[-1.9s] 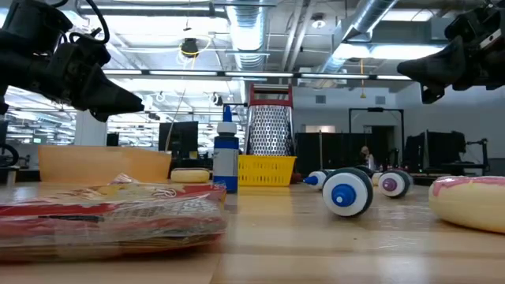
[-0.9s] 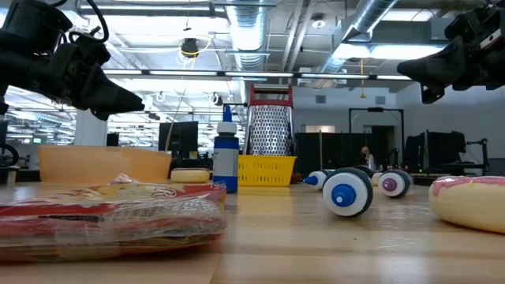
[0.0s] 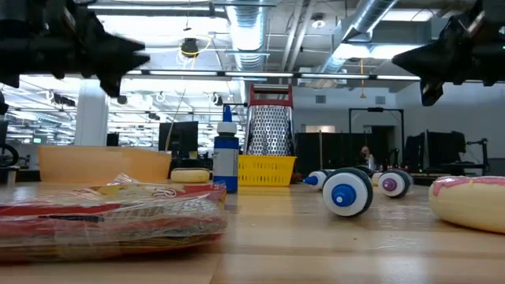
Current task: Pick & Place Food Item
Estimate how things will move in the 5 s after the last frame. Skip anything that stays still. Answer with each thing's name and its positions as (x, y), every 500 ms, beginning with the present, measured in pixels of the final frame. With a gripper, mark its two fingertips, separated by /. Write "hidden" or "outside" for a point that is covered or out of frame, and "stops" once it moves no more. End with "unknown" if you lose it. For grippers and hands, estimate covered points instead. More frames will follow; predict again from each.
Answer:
robot's left gripper: (150, 57)/(145, 47) outside outside outside outside outside outside outside stops
robot's right gripper: (392, 59)/(392, 60) (410, 33)/(410, 34) outside (361, 17)/(361, 18) (330, 32)/(330, 32) (354, 14)/(354, 15) (358, 3)/(358, 3) (357, 30)/(357, 31) (370, 95)/(375, 93) (373, 135)/(384, 134) (368, 156)/(380, 156)

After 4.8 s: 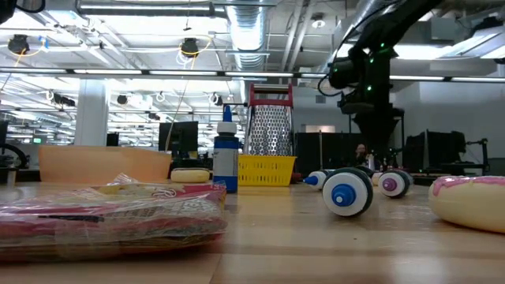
robot's right gripper: (367, 149)/(378, 149) (374, 160)/(386, 160) (374, 149)/(387, 151) (372, 148)/(389, 150) (355, 144)/(379, 150) (347, 134)/(365, 142) (338, 170)/(355, 175) (365, 155)/(383, 151) (370, 165)/(389, 161) (372, 171)/(392, 166) (369, 176)/(389, 173)

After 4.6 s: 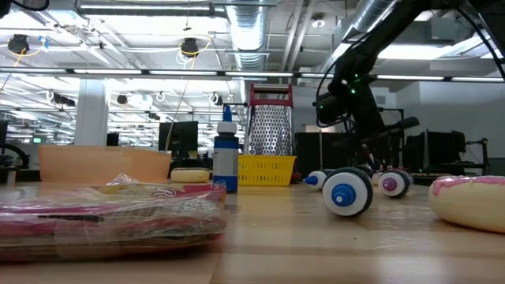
toy donut with pink icing: (387, 178) (385, 178) (382, 178) (369, 170) (374, 173) (382, 177) stops
robot's right gripper: (376, 173)/(396, 168) (365, 177)/(385, 174) (355, 176)/(375, 175) (342, 177)/(362, 176) (338, 149)/(357, 146) (357, 155)/(376, 150) (355, 169)/(374, 167) (354, 169)/(372, 167) (360, 181)/(379, 179) (351, 177)/(369, 176) (351, 178)/(369, 178)

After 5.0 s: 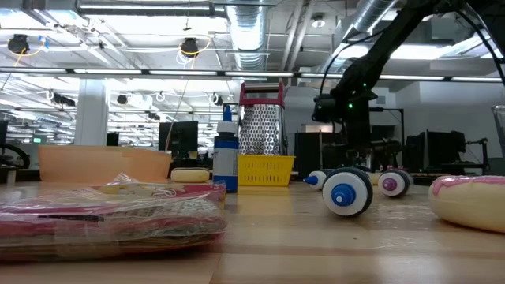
toy donut with pink icing: (382, 177) (383, 178) (382, 172) (374, 151) (300, 114) (269, 127) (268, 136) (270, 138) (269, 146) (266, 155) (272, 156)
robot's right gripper: (351, 178)/(369, 178) (353, 179)/(368, 179) (357, 181)/(366, 180) (361, 153)/(371, 151) (281, 105)/(290, 109) (247, 126)/(255, 127) (254, 136)/(262, 137) (256, 135)/(264, 136) (253, 148)/(261, 149) (251, 152)/(259, 153) (255, 153)/(270, 154)

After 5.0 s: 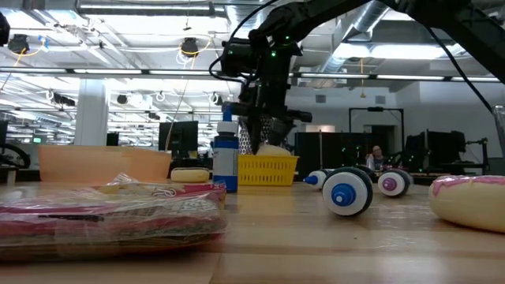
toy donut with pink icing: (272, 156) (267, 168) stops
robot's left gripper: outside outside outside outside (193, 22)/(195, 19) (198, 49)/(200, 49) (175, 124)/(172, 125) (191, 152)/(185, 154) (194, 153)/(187, 155) (193, 167)/(187, 170) (194, 170)/(189, 173)
robot's right gripper: (255, 153)/(270, 154) (250, 149)/(271, 150) (243, 75)/(265, 84) outside outside outside outside outside outside outside outside

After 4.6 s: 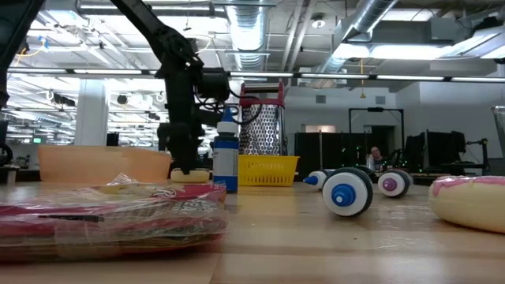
toy donut with dark icing: (190, 175) (190, 175) (190, 175) (190, 175) (190, 175) (189, 174) (189, 168) (199, 151) (227, 128) (251, 138) (248, 148)
robot's left gripper: (193, 171)/(187, 174) (195, 167)/(190, 170) (191, 167)/(187, 171) (193, 168)/(189, 170) (188, 176)/(184, 179) (189, 175)/(186, 178) (185, 175)/(183, 176) (199, 152)/(196, 153) (227, 131)/(226, 132) (250, 141)/(248, 142) (246, 155)/(244, 157)

